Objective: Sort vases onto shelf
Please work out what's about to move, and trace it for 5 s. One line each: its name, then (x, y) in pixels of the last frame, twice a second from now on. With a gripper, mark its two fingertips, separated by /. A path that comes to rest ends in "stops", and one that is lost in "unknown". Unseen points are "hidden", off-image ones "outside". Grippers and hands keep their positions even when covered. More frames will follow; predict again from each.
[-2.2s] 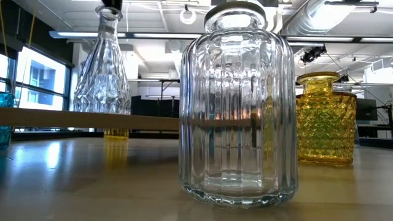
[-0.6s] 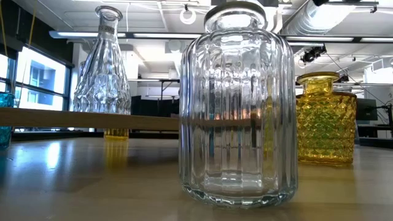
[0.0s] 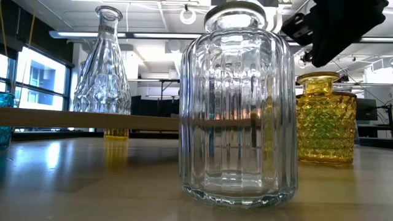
amber diamond-textured vase: (324, 120) (324, 120) (324, 120) (324, 120) (327, 120) (329, 120) (321, 102) (292, 31) (233, 7) (207, 15) (185, 29)
robot's right gripper: (314, 66)/(314, 66) (327, 25)/(326, 25) (334, 16)/(303, 41) (351, 57)/(314, 75) (354, 76)/(317, 91) (330, 85)/(322, 88) (327, 69)/(320, 72) outside outside (229, 2)/(227, 3) outside

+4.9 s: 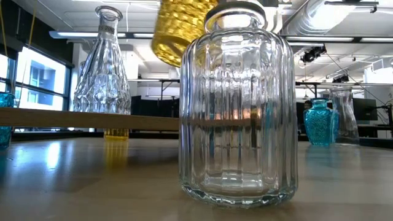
amber diamond-textured vase: (185, 21) (185, 61) (186, 88) (187, 93) (184, 95) stops
robot's right gripper: outside (183, 33)/(182, 34) (186, 65)/(185, 65) (186, 74)/(185, 74) (182, 76)/(182, 76) (184, 78)/(183, 77) (185, 77)/(181, 77) (188, 76)/(183, 74) (192, 12)/(190, 12) outside outside

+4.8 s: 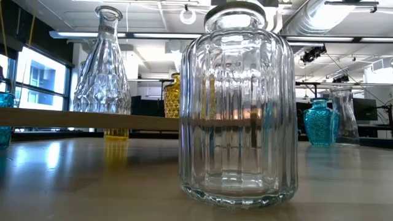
robot's left gripper: outside (129, 19)/(133, 19) (138, 43)/(144, 41) (141, 53)/(146, 50) (173, 68)/(176, 65) (132, 57)/(134, 54) (127, 61)/(129, 58) (124, 71)/(127, 66) (116, 64)/(114, 59) (115, 81)/(114, 78) (115, 92)/(115, 90)

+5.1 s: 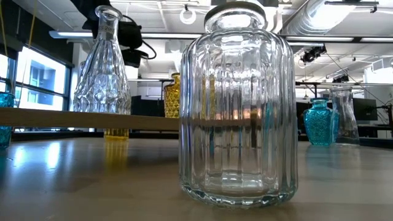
amber ribbed vase: (116, 117) (115, 117) (113, 117) (116, 109) (132, 70) (149, 32) (171, 7) (192, 1) (201, 3) (204, 28) (207, 49)
robot's left gripper: (119, 91)/(120, 90) (121, 93)/(123, 92) (112, 102)/(115, 99) (110, 99)/(111, 99) (121, 75)/(121, 74) (140, 6)/(140, 6) outside outside outside outside (198, 16)/(199, 14)

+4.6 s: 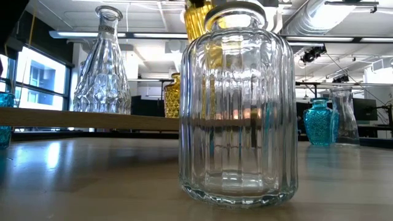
amber ribbed vase: (204, 34) (208, 53) (211, 70) (214, 81) (215, 84) stops
robot's left gripper: outside (199, 18)/(200, 16) (204, 29)/(204, 27) (206, 45)/(207, 44) (203, 48)/(204, 47) (202, 48)/(202, 46) (206, 50)/(206, 48) (202, 55)/(202, 54) (201, 58)/(203, 53) (209, 45)/(211, 35) (201, 22)/(204, 11)

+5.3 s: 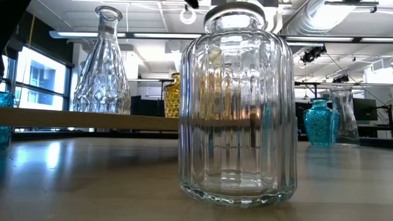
robot's right gripper: outside outside (241, 12)/(243, 17) (245, 40)/(247, 42) (278, 50)/(282, 52) (307, 76)/(312, 79) (321, 91)/(327, 93) (322, 96)/(328, 97) (320, 95)/(326, 97) (320, 97)/(327, 98) (321, 99)/(327, 100)

